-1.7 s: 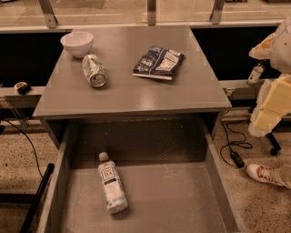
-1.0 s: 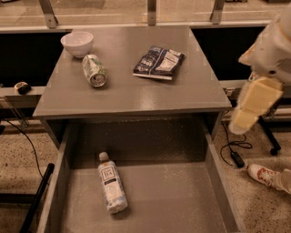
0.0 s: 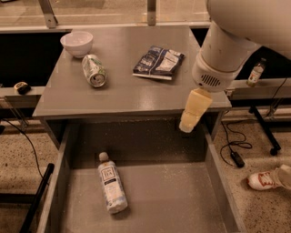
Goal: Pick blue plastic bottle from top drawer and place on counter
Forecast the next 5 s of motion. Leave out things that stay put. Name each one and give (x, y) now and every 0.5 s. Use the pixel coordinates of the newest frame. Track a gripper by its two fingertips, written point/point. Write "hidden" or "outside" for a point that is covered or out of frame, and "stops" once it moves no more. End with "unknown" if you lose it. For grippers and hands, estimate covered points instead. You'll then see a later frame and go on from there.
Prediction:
robot gripper with yellow fingers: (185, 129)/(198, 69) (162, 158)/(183, 98) (154, 168)/(178, 110) (144, 179)/(168, 121) (115, 207)/(142, 148) (110, 209)/(136, 152) (97, 208)/(125, 155) (82, 207)/(113, 157) (81, 200)/(113, 155) (84, 200)/(114, 157) (87, 200)/(113, 159)

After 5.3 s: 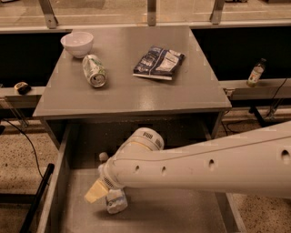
clear plastic bottle with blue label: (112, 184) (107, 187) (105, 187) (105, 186) (105, 185) (109, 177) (123, 164) (137, 144) (144, 134) (146, 128) (145, 111)
robot gripper with yellow fingers: (88, 200)/(113, 161) (91, 193)/(106, 170) (92, 191)/(104, 172) (93, 191)/(104, 171) (94, 191)/(104, 170) (99, 182)/(109, 162) (115, 169)/(124, 148) (132, 150)/(137, 129) (139, 141)/(144, 118) (141, 136)/(147, 112) (141, 120)/(141, 94)

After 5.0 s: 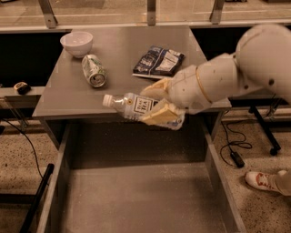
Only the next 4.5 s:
clear plastic bottle with blue label: (145, 111) (158, 86) (165, 71) (155, 71) (155, 79) (155, 84) (152, 86) (154, 87) stops
robot gripper with yellow fingers: (141, 120)/(141, 94) (154, 95)/(152, 70) (162, 78)/(157, 58) (153, 77)/(148, 58) (153, 84)/(149, 66) (153, 88)/(149, 72) (151, 90)/(147, 73) (156, 92)/(151, 68) (166, 90)/(161, 56) (177, 87)/(172, 45)

